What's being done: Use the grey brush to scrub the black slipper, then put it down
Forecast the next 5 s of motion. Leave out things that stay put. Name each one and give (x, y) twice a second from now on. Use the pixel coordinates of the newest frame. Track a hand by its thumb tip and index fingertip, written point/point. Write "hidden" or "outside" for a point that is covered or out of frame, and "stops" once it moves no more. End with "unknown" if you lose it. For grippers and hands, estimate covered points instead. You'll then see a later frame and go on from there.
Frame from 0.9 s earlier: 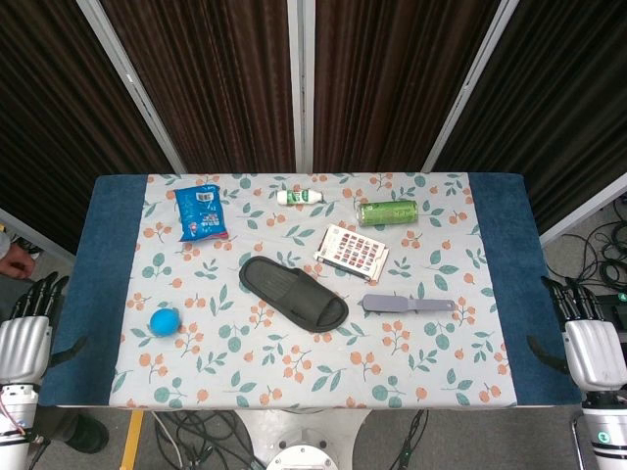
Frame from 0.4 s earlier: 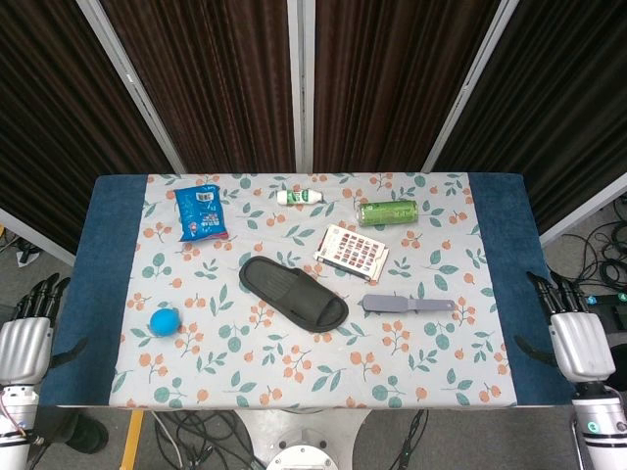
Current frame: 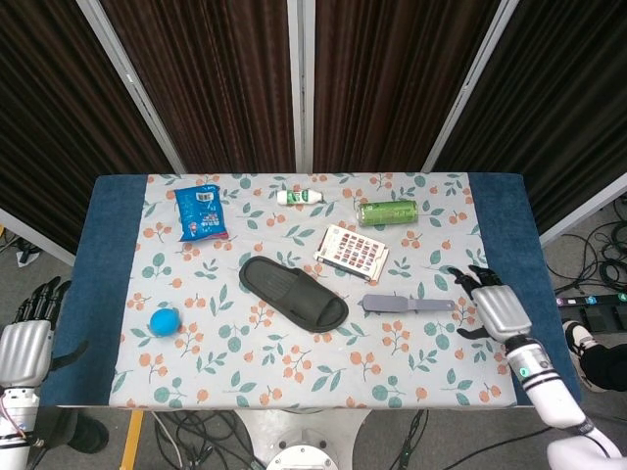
grey brush: (407, 305) (407, 305) (407, 305) (405, 304) (404, 300) (408, 288) (405, 273) (397, 269) (389, 274) (369, 283) (346, 291)
left robot hand: (88, 342)/(71, 281) (88, 343)/(70, 283) (85, 343)/(67, 284) (82, 345)/(60, 286) (83, 344)/(59, 283) (108, 326)/(97, 262) (191, 306)/(209, 248) (235, 300)/(267, 252) (252, 298)/(285, 260) stops
right robot hand: (458, 330)/(449, 268) (430, 326)/(419, 290) (427, 324)/(420, 297) (419, 320)/(416, 297) (418, 309)/(415, 294) (421, 296)/(418, 283) (421, 281)/(416, 266) (414, 277)/(408, 261) (406, 281)/(400, 266) (387, 288)/(380, 274) (364, 295)/(356, 282)

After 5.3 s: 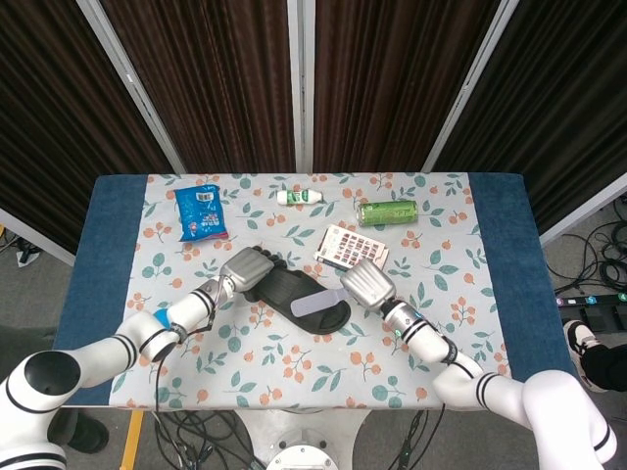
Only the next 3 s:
grey brush: (334, 297) (334, 289) (342, 303) (330, 297) (358, 298) (390, 294) (394, 294)
left robot hand: (256, 300)/(287, 265) (255, 299)/(287, 265) (252, 300)/(285, 265) (252, 300)/(284, 265) (251, 299)/(286, 261) (236, 282)/(262, 234) (176, 280)/(185, 223)
right robot hand: (353, 300)/(344, 287) (353, 292)/(344, 279) (360, 305)/(350, 293) (347, 299)/(338, 287) (377, 300)/(368, 286) (407, 299)/(400, 284) (434, 301)/(418, 252)

